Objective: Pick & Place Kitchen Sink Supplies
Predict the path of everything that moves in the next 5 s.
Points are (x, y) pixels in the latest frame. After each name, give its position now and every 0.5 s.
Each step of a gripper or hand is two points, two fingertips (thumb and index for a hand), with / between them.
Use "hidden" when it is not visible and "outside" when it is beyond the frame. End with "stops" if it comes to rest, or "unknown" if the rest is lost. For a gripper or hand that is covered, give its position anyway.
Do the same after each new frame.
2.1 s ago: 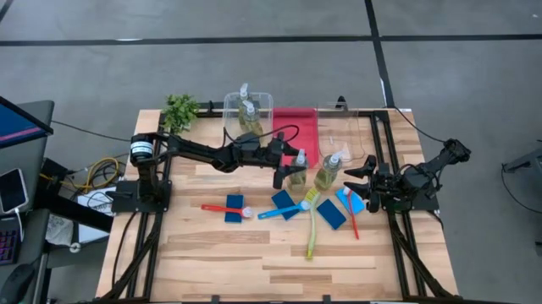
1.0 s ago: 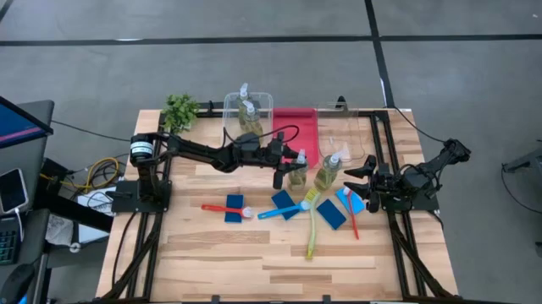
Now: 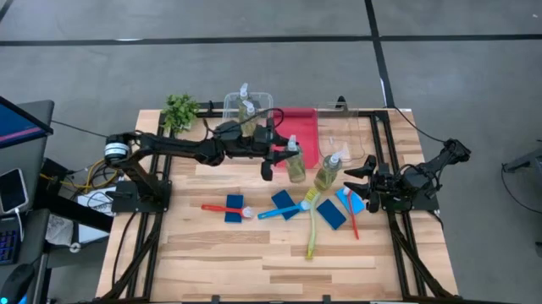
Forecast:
soap pump bottle: (295, 161) (276, 141) (254, 122) (241, 109) (238, 108) (234, 116) (236, 121) (239, 126) (242, 129) stops
soap pump bottle: (252, 124) (252, 124) (252, 124) (254, 123) (257, 119) (261, 114) stops
robot's left gripper: (298, 144)/(297, 151) (278, 121)/(278, 128) (248, 96)/(250, 103) (227, 86)/(231, 91) (230, 93)/(233, 98) (230, 92)/(234, 97) (236, 95)/(240, 100) (248, 102)/(251, 106) (249, 104)/(252, 107) (248, 106)/(254, 112) (245, 106)/(253, 115)

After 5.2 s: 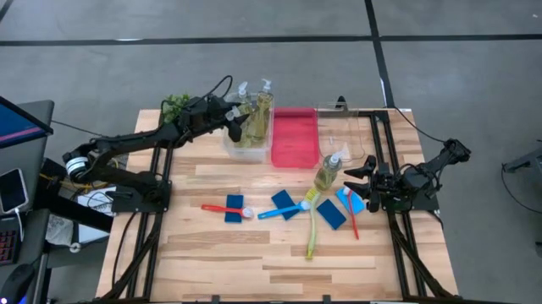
robot's left gripper: (241, 105)/(249, 115) (232, 107)/(240, 117) (230, 108)/(237, 118) (231, 118)/(237, 129) (235, 127)/(239, 140) stops
robot's right gripper: (344, 182)/(344, 173) (344, 182)/(344, 173) (350, 176)/(349, 165) (348, 173)/(349, 162) (349, 169)/(352, 157) (343, 176)/(347, 162) (336, 172)/(341, 158) (327, 171)/(333, 158) (322, 167)/(329, 155) (324, 165)/(328, 156) (324, 163)/(327, 158)

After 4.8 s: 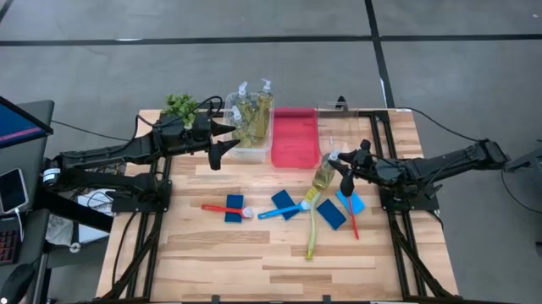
soap pump bottle: (326, 171) (319, 168) (312, 166) (300, 165) (287, 165) (275, 165) (270, 165) stops
robot's left gripper: (236, 129)/(240, 140) (236, 129)/(240, 140) (239, 131)/(243, 143) (261, 139)/(263, 152) (273, 144)/(274, 158) (274, 147)/(275, 160) (274, 147)/(275, 160) (274, 149)/(275, 158) (274, 149)/(275, 155) stops
robot's right gripper: (325, 163)/(327, 158) (324, 160)/(327, 155) (317, 155)/(320, 149) (299, 157)/(302, 150) (286, 154)/(290, 148) (270, 157)/(273, 150) (267, 155)/(271, 149) (269, 152)/(272, 146) stops

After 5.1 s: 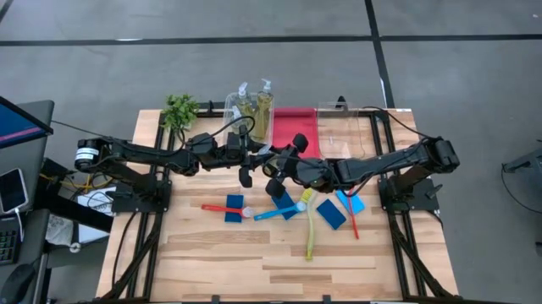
soap pump bottle: (270, 164) (270, 164) (271, 163) (271, 159) (270, 156) (267, 151) (258, 139) (250, 130) (254, 135) stops
robot's left gripper: (274, 147)/(275, 153) (274, 147)/(274, 153) (274, 147)/(274, 152) (274, 146)/(274, 152) (273, 143)/(274, 149) (263, 132)/(264, 138) (250, 119)/(252, 126) (247, 108)/(249, 114) (260, 119)/(263, 123) (267, 126)/(270, 130) (258, 122)/(264, 129)
robot's right gripper: (269, 153)/(275, 143) (267, 156)/(274, 144) (265, 161)/(271, 148) (266, 162)/(272, 148) (270, 160)/(276, 146) (280, 156)/(286, 142) (290, 154)/(296, 139) (288, 159)/(294, 144) stops

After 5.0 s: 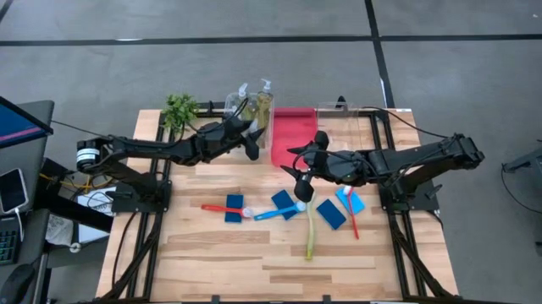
soap pump bottle: (262, 113) (262, 113) (262, 113) (262, 113) (262, 113) (262, 113) (262, 113) (260, 115) (259, 118) (257, 121) (256, 122)
human hand: outside outside outside outside outside (323, 287)/(342, 276) (311, 264)/(331, 253) (301, 257)/(320, 246) (292, 260)/(309, 248) (283, 262)/(298, 249) (294, 272)/(314, 265)
robot's left gripper: (258, 122)/(264, 129) (251, 113)/(260, 123) (240, 107)/(247, 117) (236, 114)/(241, 124) (239, 130)/(242, 138) (241, 143)/(242, 147) stops
robot's right gripper: (288, 161)/(294, 147) (288, 161)/(294, 146) (289, 154)/(297, 141) (297, 124)/(298, 123) (299, 96)/(300, 96) (298, 70)/(298, 70) (297, 58)/(297, 58) (292, 55)/(292, 55) (279, 60)/(279, 60) (269, 64)/(269, 64) (281, 59)/(281, 59)

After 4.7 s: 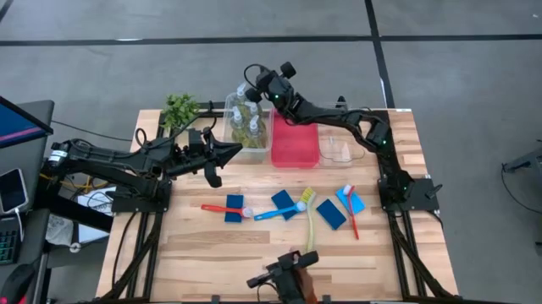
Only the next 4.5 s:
human hand: (279, 263)/(293, 250) (305, 275)/(326, 269) (344, 290)/(363, 282) outside outside outside outside outside outside outside
robot's left gripper: (242, 145)/(242, 146) (242, 145)/(242, 146) (242, 145)/(242, 146) (242, 145)/(242, 146) (242, 143)/(243, 144) (243, 133)/(244, 136) (251, 150)/(253, 155) (250, 167)/(250, 173) stops
robot's right gripper: (268, 64)/(268, 64) (290, 52)/(290, 51) (299, 53)/(299, 53) (328, 75)/(328, 75) (341, 123)/(341, 123) (346, 144)/(346, 144) (330, 162)/(330, 162) (319, 183)/(319, 183) (325, 200)/(325, 200) (321, 215)/(325, 208)

